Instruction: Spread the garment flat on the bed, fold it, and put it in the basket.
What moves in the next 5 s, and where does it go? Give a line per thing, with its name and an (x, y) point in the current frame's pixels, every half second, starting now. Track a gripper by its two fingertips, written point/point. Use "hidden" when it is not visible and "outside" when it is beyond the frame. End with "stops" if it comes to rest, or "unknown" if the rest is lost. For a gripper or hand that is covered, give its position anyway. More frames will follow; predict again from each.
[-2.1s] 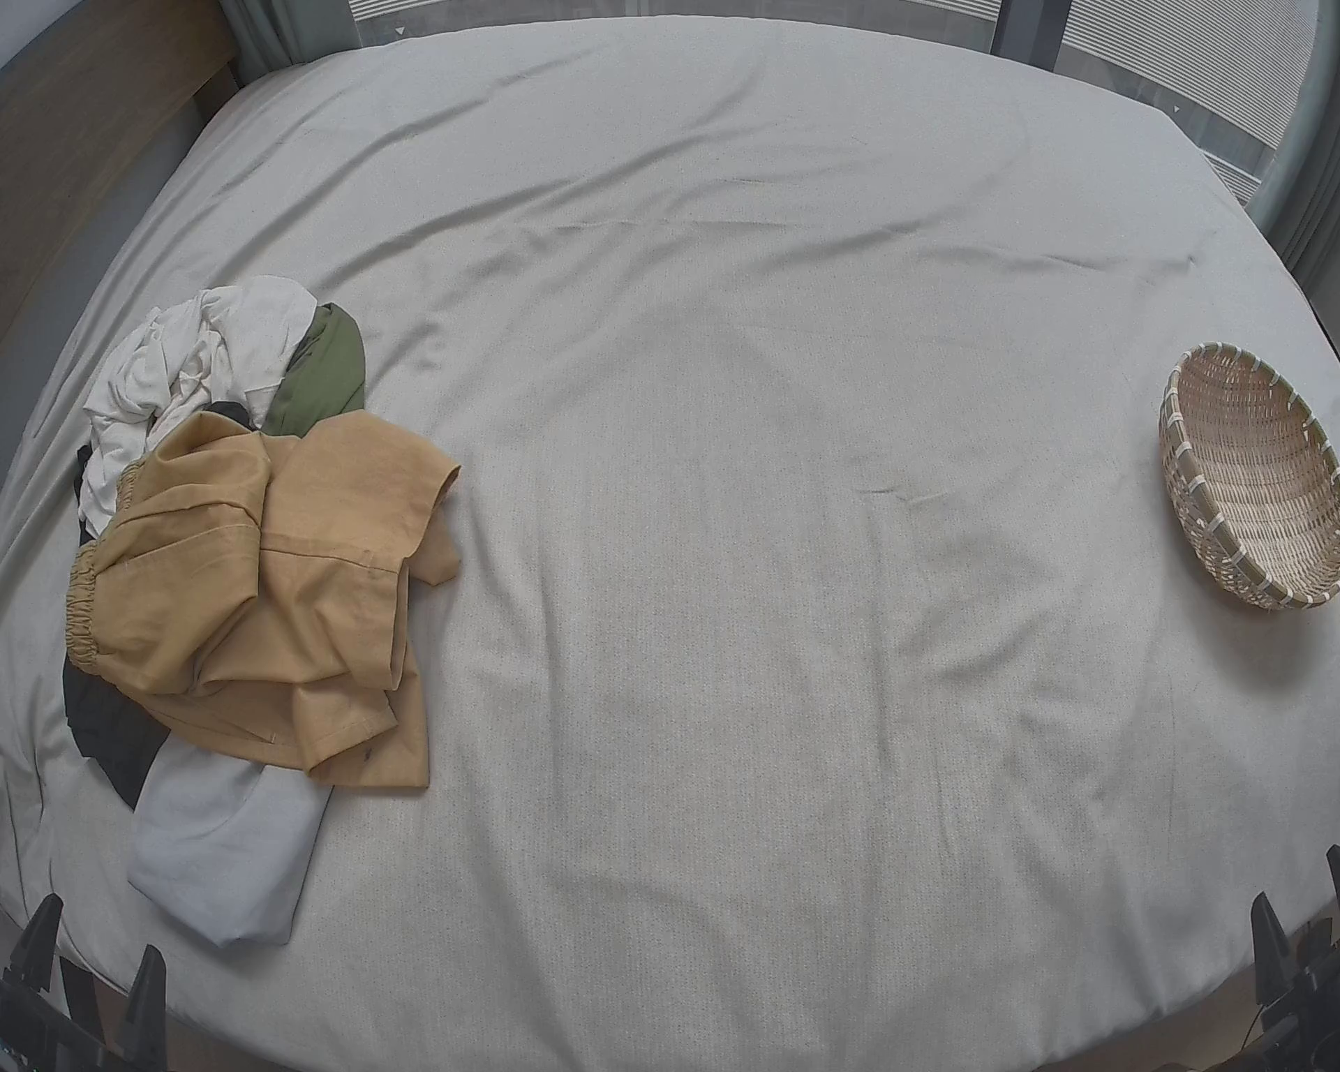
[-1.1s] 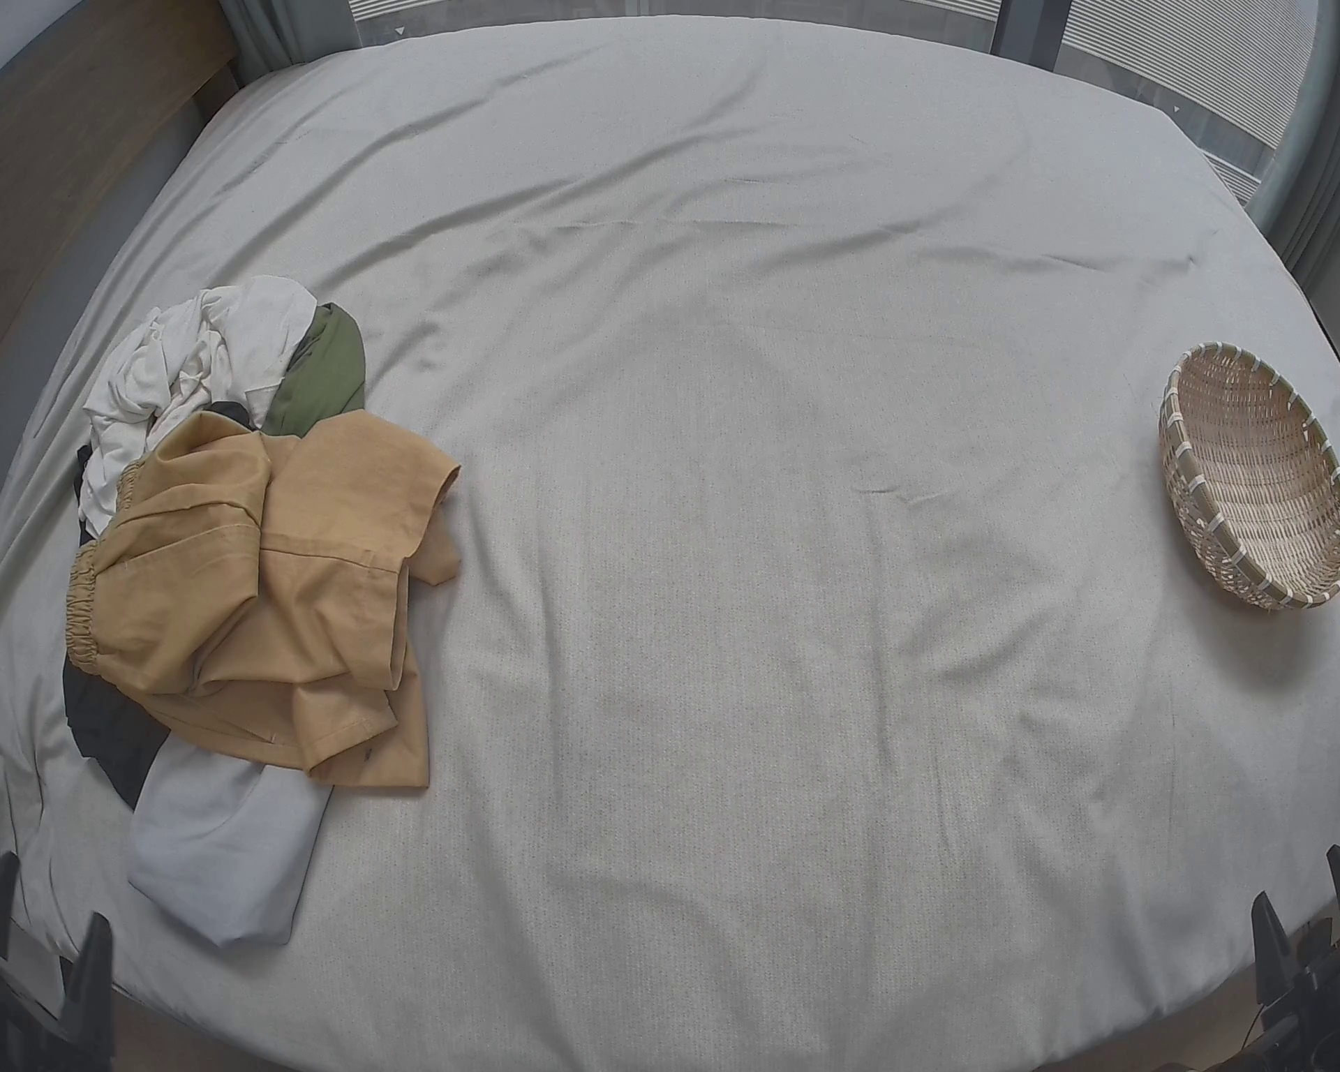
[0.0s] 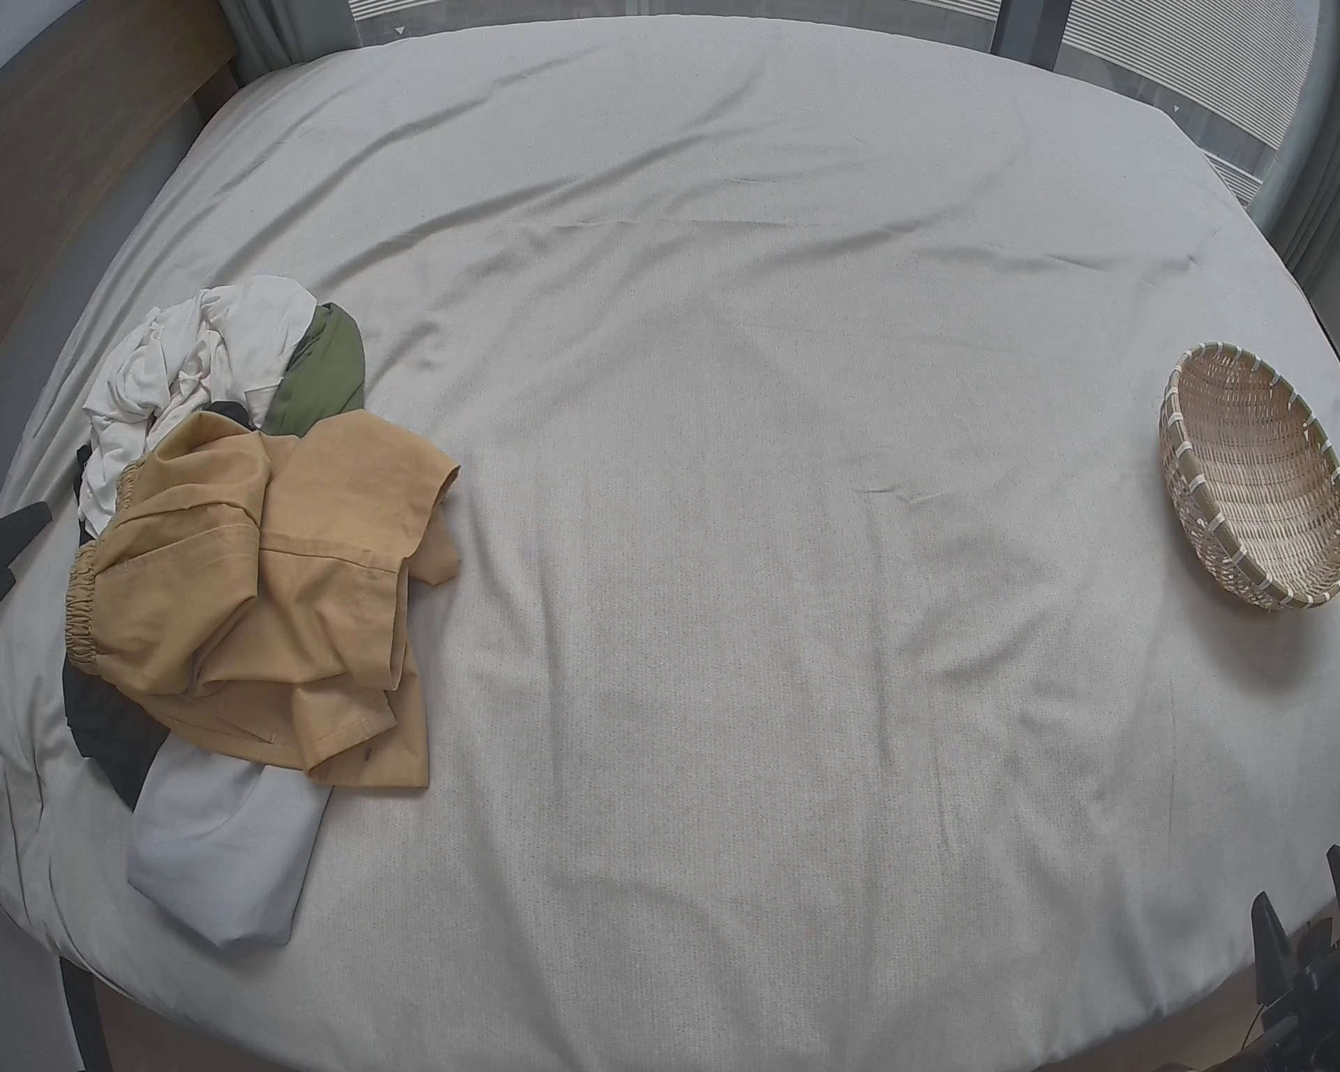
tan drawstring shorts: (272, 595) (272, 595) (272, 595) (275, 593) (278, 590) (287, 578) (295, 565) (366, 461) (505, 366) (532, 355) (550, 388)
robot's left gripper: (10, 572)/(41, 511) (56, 617)/(84, 556) (114, 573)/(137, 507) (141, 524)/(157, 450) (151, 523)/(156, 511) (169, 501)/(170, 497) (281, 338)/(282, 332) (475, 68)/(479, 58) outside outside outside

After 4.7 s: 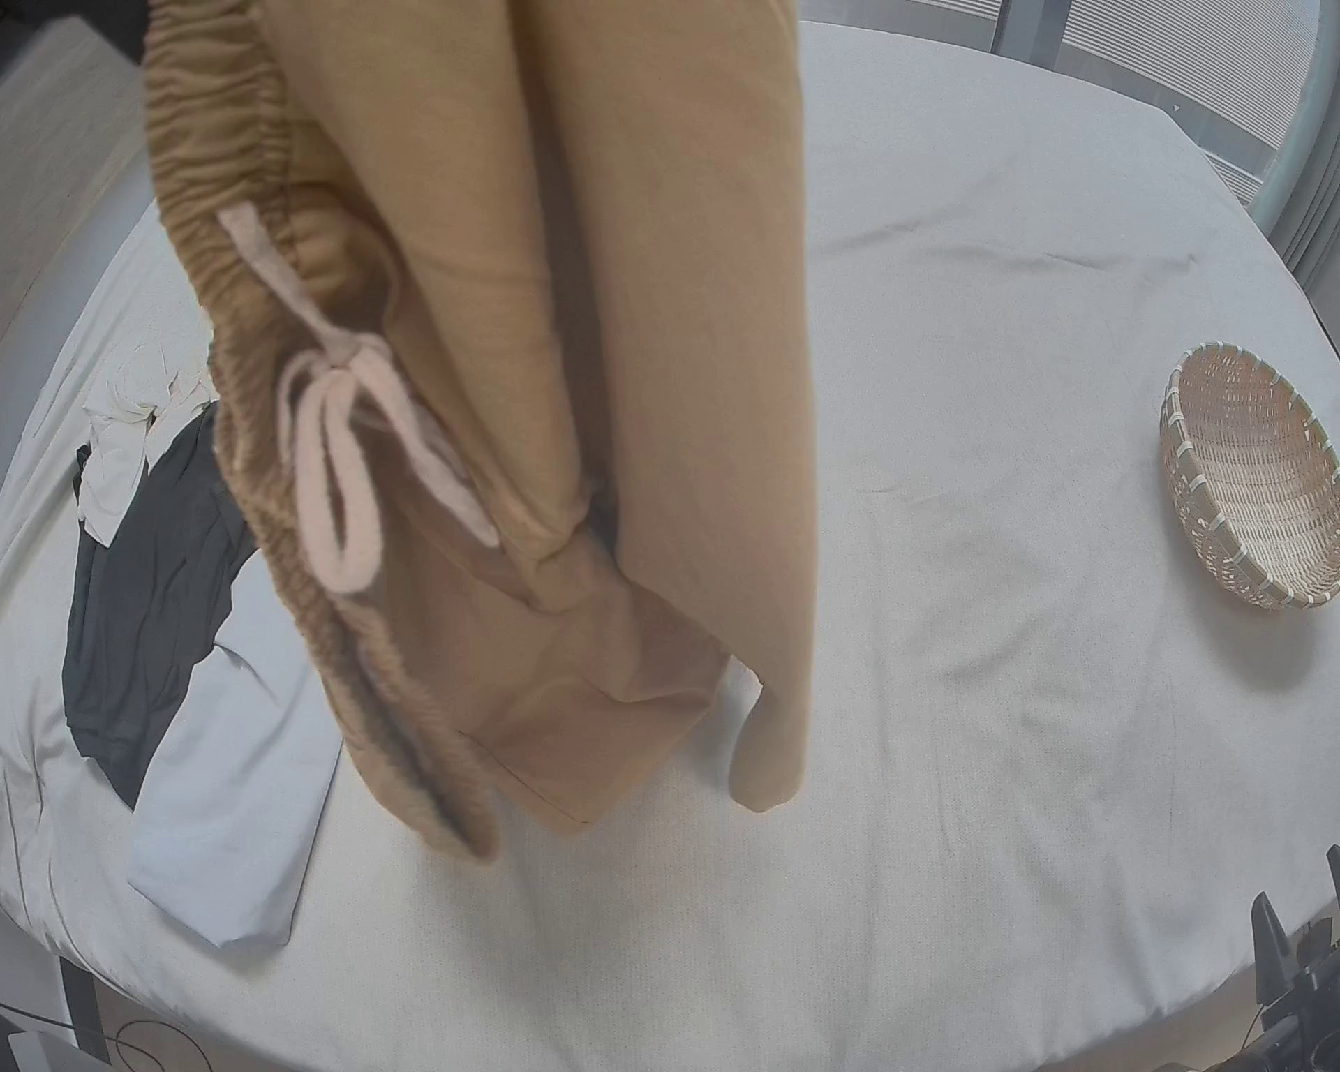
tan drawstring shorts: (521, 379) (569, 394) (569, 398) (573, 395) (576, 393) (579, 391) (580, 390) (578, 397) (593, 421) (634, 457) (676, 493)
robot's left gripper: outside outside outside outside outside outside outside outside outside outside (468, 87)/(470, 68)
robot's right gripper: (1268, 889)/(1337, 844) (1269, 887)/(1337, 844) outside (1298, 700)/(1297, 704) (1085, 609)/(1100, 666) (916, 630)/(953, 680) (827, 632)/(869, 679) (792, 592)/(815, 643) (830, 613)/(831, 615) (1094, 475)/(1091, 479) (1305, 409)/(1301, 413)

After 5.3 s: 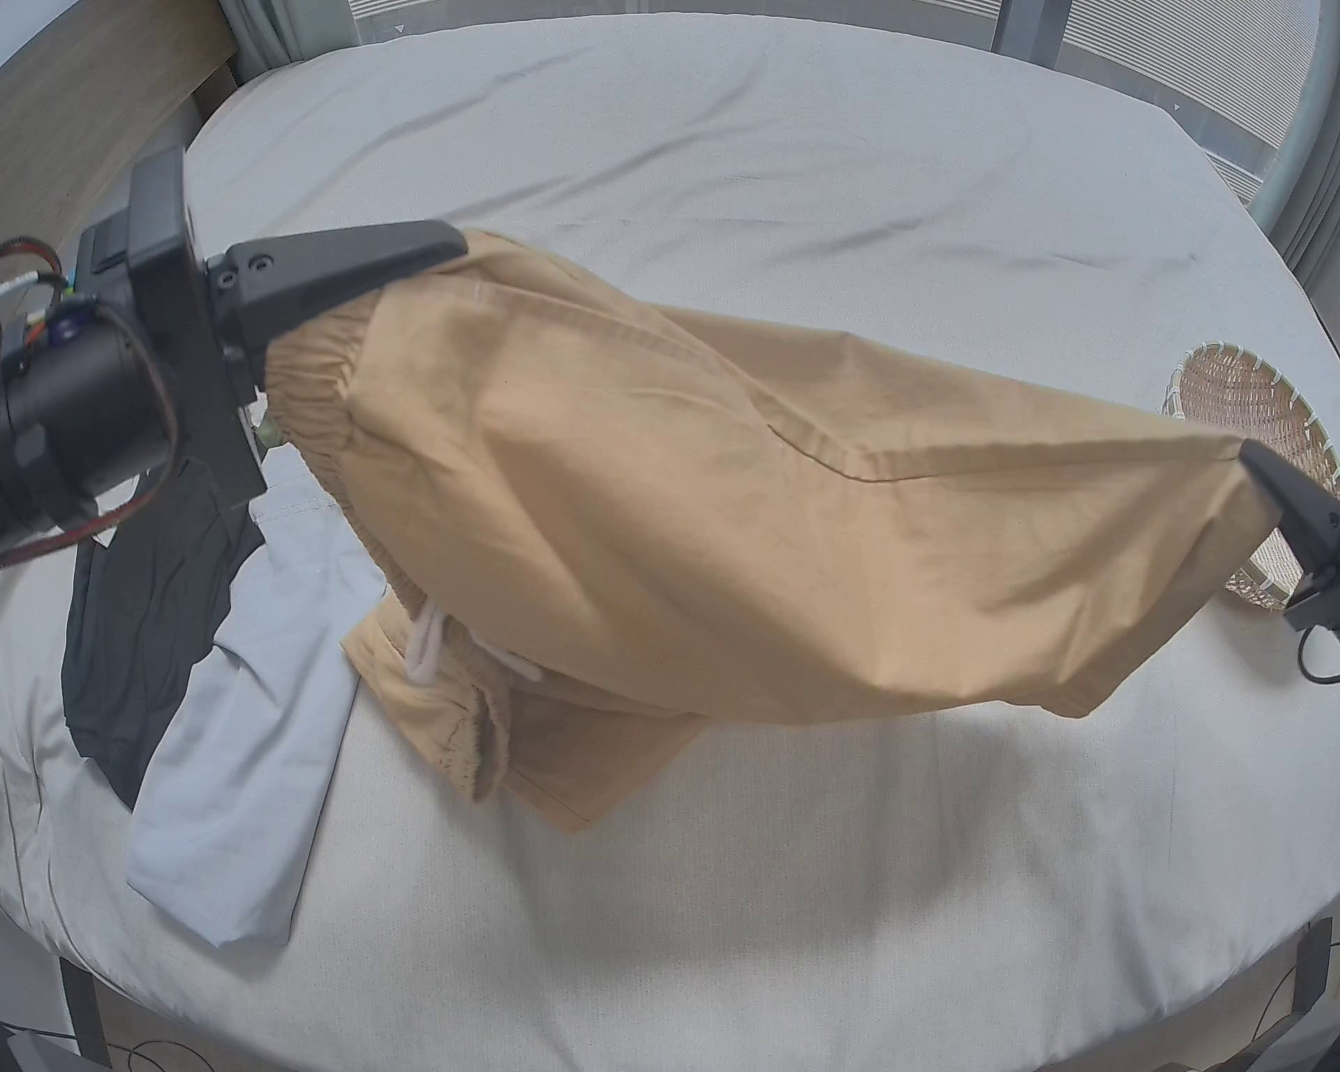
tan drawstring shorts: (701, 515) (691, 554) (680, 592) (673, 615) (671, 613) (670, 612) (668, 611) (670, 586) (687, 521) (711, 417) (712, 320)
robot's left gripper: (456, 271)/(458, 257) (441, 394)/(440, 384) (433, 444)/(432, 435) (433, 439)/(432, 430) (422, 410)/(421, 401) (418, 420)/(416, 411) (420, 429)/(418, 419) (389, 347)/(386, 337) (394, 265)/(391, 258) (328, 88)/(323, 79) outside
robot's right gripper: (1233, 457)/(1230, 461) (1091, 659)/(1091, 661) (1063, 620)/(1060, 647) (998, 632)/(1005, 656) (995, 635)/(1006, 661) (969, 641)/(986, 663) (960, 641)/(967, 649) (1030, 585)/(1030, 585) (1161, 468)/(1159, 470) (1322, 229)/(1319, 233) outside

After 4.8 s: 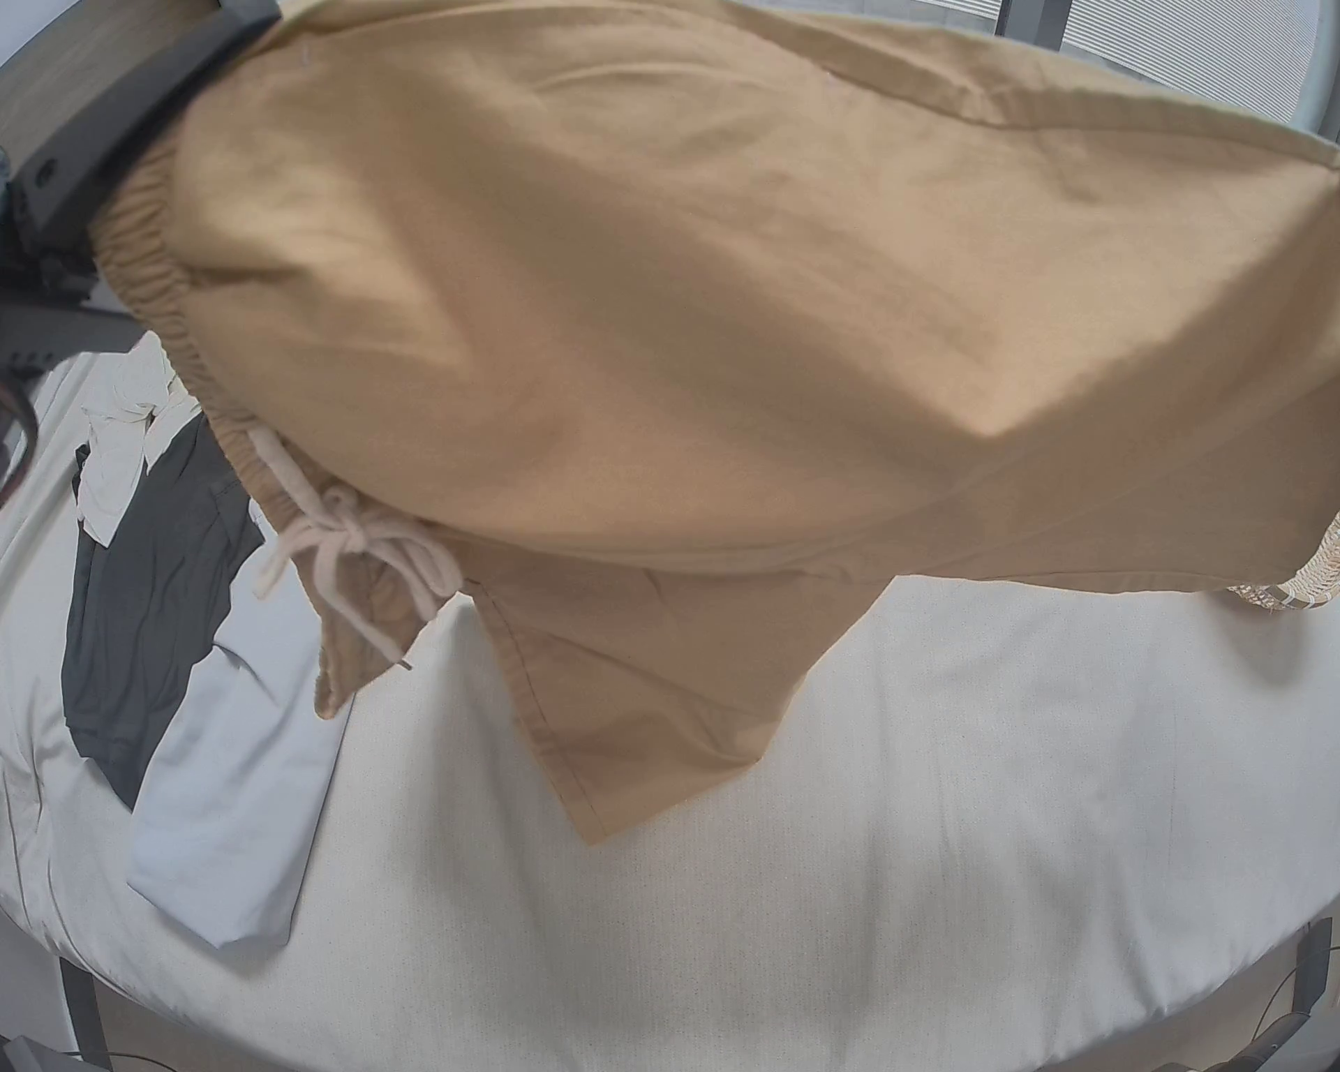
tan drawstring shorts: (712, 346) (712, 283) (714, 382) (716, 482) (727, 497) (725, 514) (720, 530) (707, 555) (701, 565) stops
robot's left gripper: outside outside (113, 46)/(104, 34) (216, 209)/(211, 198) (371, 223)/(371, 215) (438, 217)/(440, 210) (466, 234)/(469, 229) (442, 277)/(476, 197) (385, 368)/(431, 293) (335, 457)/(364, 380) (297, 472)/(309, 396)
robot's right gripper: outside outside outside outside (1229, 314)/(1228, 317) (1155, 317)/(1155, 320) (1109, 310)/(1109, 313) (1072, 283)/(1098, 342) (1084, 429)/(1106, 486) (1036, 603)/(1069, 643) (948, 642)/(993, 695)

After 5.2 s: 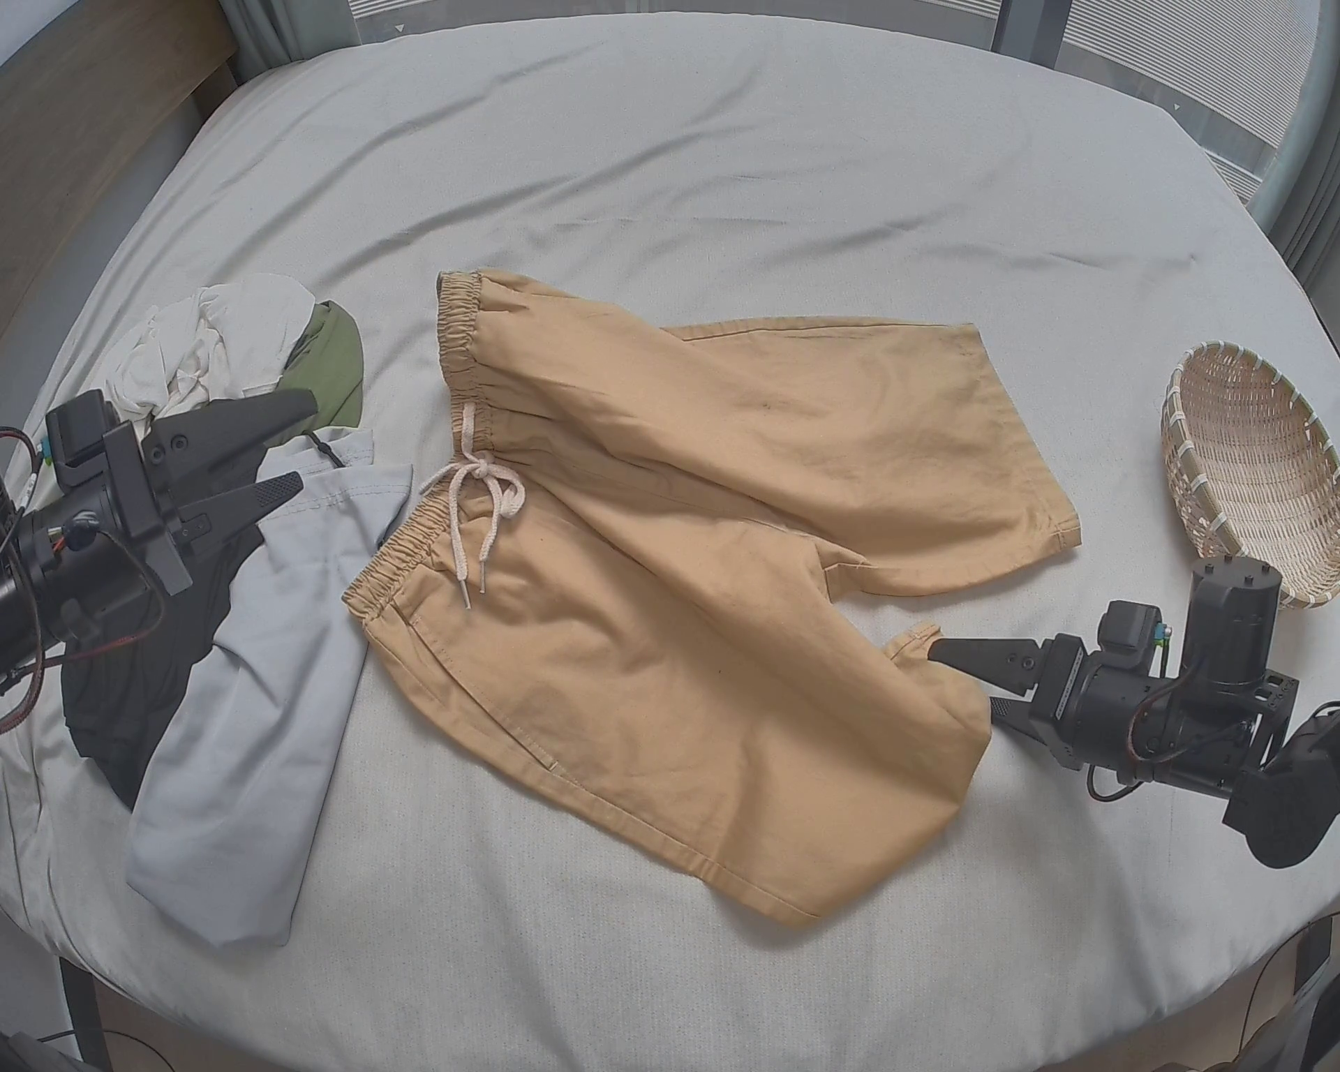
robot's left gripper: (293, 475)/(304, 401) (292, 487)/(302, 416) (296, 501)/(307, 431) (297, 510)/(309, 441) (295, 518)/(309, 450) (298, 528)/(311, 465) (297, 534)/(310, 474) (298, 543)/(309, 488) (299, 554)/(311, 500) (297, 555)/(308, 502) (300, 564)/(312, 513)
robot's right gripper: (938, 643)/(981, 692) (988, 649)/(990, 653) (1029, 626)/(1030, 629) (904, 597)/(906, 600) (756, 655)/(762, 658) (725, 772)/(792, 778) (774, 690)/(844, 675) (806, 720)/(878, 706) (806, 825)/(875, 790) (892, 919)/(936, 869) (938, 828)/(981, 783)

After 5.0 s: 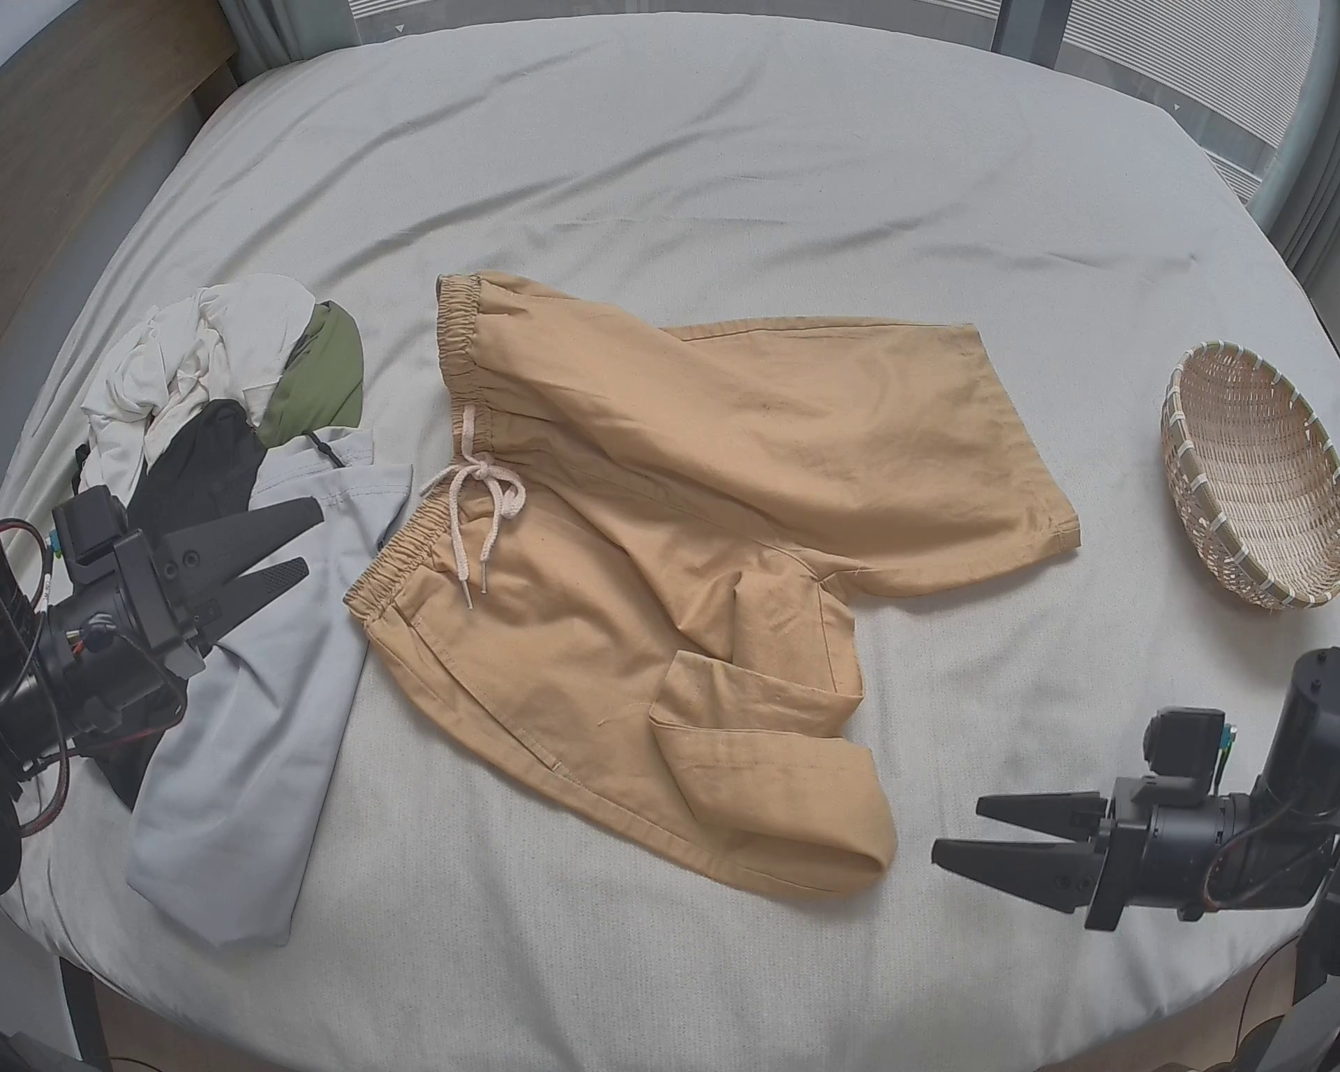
tan drawstring shorts: (683, 553) (683, 553) (683, 553) (683, 553) (684, 553) (694, 551) (708, 547) (723, 545) (736, 551) (748, 556) (756, 559)
robot's left gripper: (300, 564)/(312, 513) (304, 581)/(314, 538) (307, 592)/(316, 553) (308, 599)/(317, 560) (307, 602)/(315, 564) (304, 605)/(312, 567) (304, 599)/(311, 561) (313, 599)/(321, 563) (323, 621)/(334, 590) (324, 640)/(335, 613) (321, 647)/(330, 622)
robot's right gripper: (938, 828)/(981, 783) (779, 733)/(845, 698) (703, 721)/(782, 691) (706, 767)/(780, 728) (763, 757)/(767, 755) (846, 720)/(850, 718) (989, 649)/(992, 648) (1097, 612)/(1100, 612) (1121, 618)/(1124, 619) (1078, 661)/(1141, 668) (1036, 708)/(1094, 714)

